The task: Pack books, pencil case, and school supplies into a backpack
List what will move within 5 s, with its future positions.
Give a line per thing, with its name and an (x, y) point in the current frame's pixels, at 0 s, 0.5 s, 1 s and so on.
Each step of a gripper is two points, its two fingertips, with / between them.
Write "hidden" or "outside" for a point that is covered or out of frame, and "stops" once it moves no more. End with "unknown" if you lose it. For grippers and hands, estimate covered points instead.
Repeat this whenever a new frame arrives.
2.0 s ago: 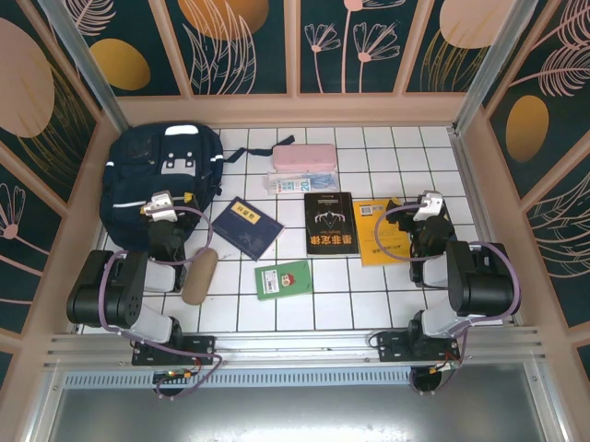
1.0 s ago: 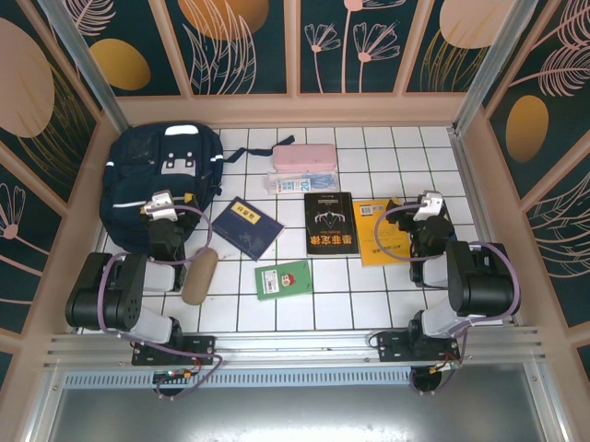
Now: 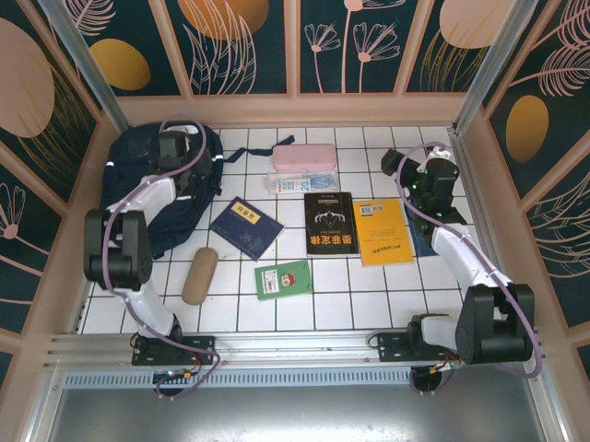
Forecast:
navy backpack: (161, 187) (161, 187) (164, 187) (192, 187) (207, 187) (209, 186) (207, 185) (210, 179) (216, 168) (217, 164) (213, 163)
dark blue book with yellow label: (247, 227) (247, 227) (247, 227) (256, 237) (262, 242) stops
left gripper: (184, 146)/(208, 158) (219, 140)/(224, 155) (227, 155)/(230, 159) (256, 169)/(259, 174) (267, 168)/(268, 179) (251, 190)/(254, 206) (241, 228)/(245, 240) (235, 224)/(239, 232) (224, 204)/(228, 210) (226, 197)/(230, 203) (227, 196)/(230, 202)
right gripper: (390, 151)/(422, 171) (355, 167)/(376, 188) (334, 168)/(350, 192) (326, 172)/(337, 195) (314, 175)/(322, 197) (285, 173)/(292, 194) (265, 177)/(270, 192) (266, 177)/(268, 184) (266, 172)/(268, 177) (268, 174)/(269, 179) (263, 179)/(265, 184)

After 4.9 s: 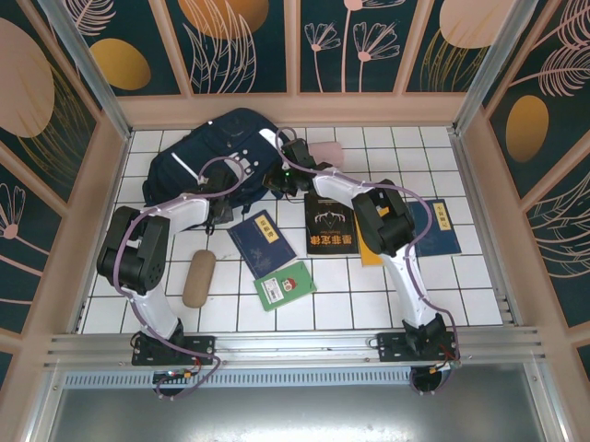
left gripper: (230, 197)/(233, 203) (218, 194)/(222, 199) (215, 193)/(218, 198) (240, 193)/(242, 199) (239, 196)/(242, 202) (236, 198)/(240, 203) (236, 200)/(240, 206) (238, 201)/(241, 206) (238, 197)/(241, 202) (237, 196)/(239, 201) (227, 199)/(229, 204)

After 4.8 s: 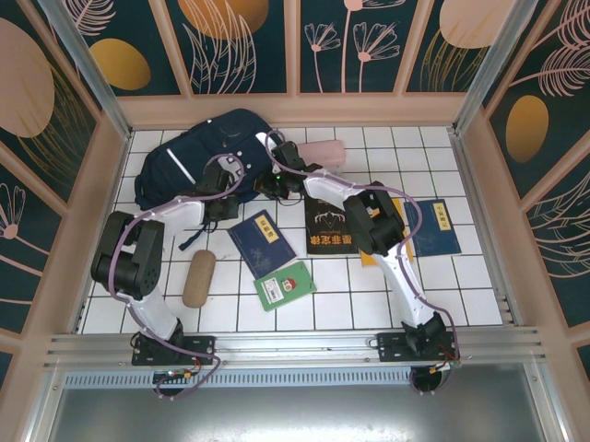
navy backpack: (206, 163) (207, 165) (213, 166) (226, 167) (239, 169) (245, 169) (243, 169) (242, 169) (242, 169) (243, 169) (249, 168)
pink pencil case: (314, 155) (315, 154) (318, 152) (321, 152) (325, 151) stops
left gripper: (233, 196)/(236, 201) (217, 204)/(219, 208) (209, 209)/(212, 213) (216, 210)/(217, 214) (222, 211)/(223, 215) (226, 214)/(227, 217) (227, 218)/(228, 222) (229, 220)/(230, 224) (229, 220)/(230, 224) (222, 218)/(223, 221) (215, 213)/(216, 216)
right gripper: (256, 183)/(258, 188) (258, 182)/(260, 186) (259, 181)/(262, 187) (258, 182)/(266, 192) (257, 183)/(269, 198) (253, 190)/(268, 206) (247, 203)/(262, 217) (249, 206)/(260, 215) (249, 207)/(259, 215) (251, 205)/(257, 210) (262, 190)/(266, 195)

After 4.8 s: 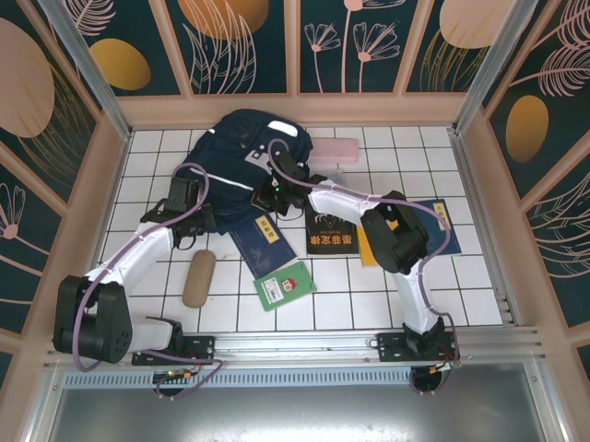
navy backpack: (245, 169) (254, 167) (264, 164) (275, 168) (278, 170) (279, 170) (280, 169) (272, 170) (251, 171) (218, 169) (213, 169)
dark blue book with yellow label: (263, 245) (265, 246) (266, 247) (266, 247) (267, 248) (267, 248) (266, 248) (262, 248) (254, 248) stops
clear packet of pen refills: (312, 183) (317, 183) (323, 182) (334, 181) stops
left gripper: (214, 215)/(216, 219) (216, 209)/(217, 212) (218, 202)/(218, 205) (253, 206)/(254, 210) (271, 215)/(271, 220) (268, 217)/(268, 221) (251, 206)/(252, 209) (227, 193)/(228, 196) (203, 193)/(205, 197) (194, 207)/(197, 212) (205, 217)/(205, 228)
right gripper: (253, 201)/(256, 205) (277, 175)/(281, 180) (302, 149)/(305, 154) (289, 170)/(304, 188) (281, 193)/(302, 222) (286, 204)/(299, 221) (295, 206)/(300, 213) (292, 192)/(296, 198) (280, 168)/(284, 172) (268, 156)/(276, 163) (270, 164)/(283, 177)

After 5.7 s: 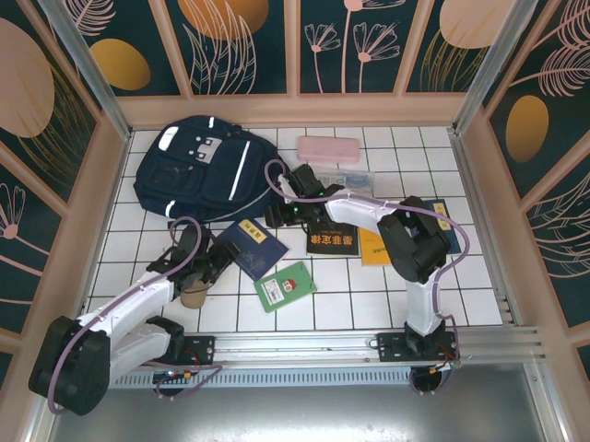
dark blue book with yellow label: (251, 248) (251, 248) (248, 243) (253, 227) (262, 207) (271, 187) (278, 177) (287, 172) (301, 170) (315, 172) (319, 175)
left gripper: (238, 249)/(224, 272) (240, 250)/(225, 273) (239, 245)/(229, 261) (245, 230)/(237, 242) (253, 211)/(247, 220) (261, 192)/(257, 198) (266, 183)/(263, 188) (268, 175)/(266, 180) (260, 156)/(261, 165) (260, 163)/(260, 178) (260, 169)/(257, 180)
right gripper: (268, 212)/(273, 227) (265, 228)/(269, 242) (263, 231)/(267, 244) (268, 217)/(274, 230) (276, 198)/(284, 211) (283, 179)/(294, 192) (292, 171)/(301, 181) (303, 168)/(308, 175) (318, 167)/(322, 172) (329, 170)/(333, 176) (333, 173)/(336, 179)

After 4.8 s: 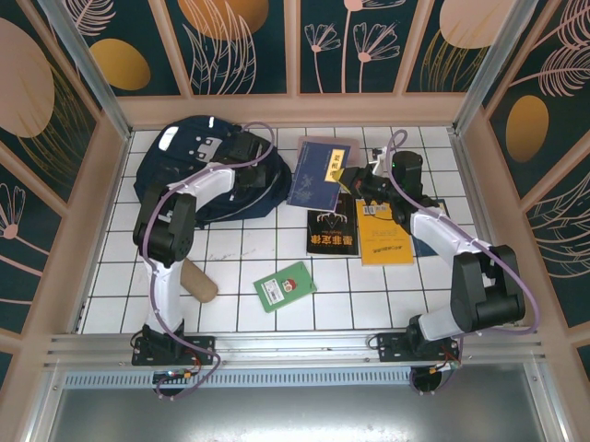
navy backpack: (210, 169) (211, 169) (221, 170) (225, 170) (233, 169) (232, 170) (226, 172) (222, 175) (219, 180) stops
dark blue book with yellow label: (319, 176) (318, 173) (289, 176) hidden hidden hidden hidden hidden hidden hidden hidden
left gripper: (261, 171)/(257, 186) (257, 164)/(257, 169) (238, 132)/(239, 137) (242, 130)/(243, 136) (244, 128)/(245, 134) (240, 130)/(241, 136) (234, 134)/(235, 139) (230, 141)/(231, 148) (243, 158)/(242, 167) (266, 179)/(265, 189) (289, 199)/(289, 210)
right gripper: (333, 174)/(336, 180) (332, 171)/(336, 177) (303, 175)/(307, 180) (266, 170)/(269, 176) (246, 175)/(249, 181) (245, 173)/(248, 185) (256, 163)/(260, 182) (285, 159)/(300, 179) (327, 186)/(340, 203) (333, 196)/(341, 212) (339, 206)/(342, 221)

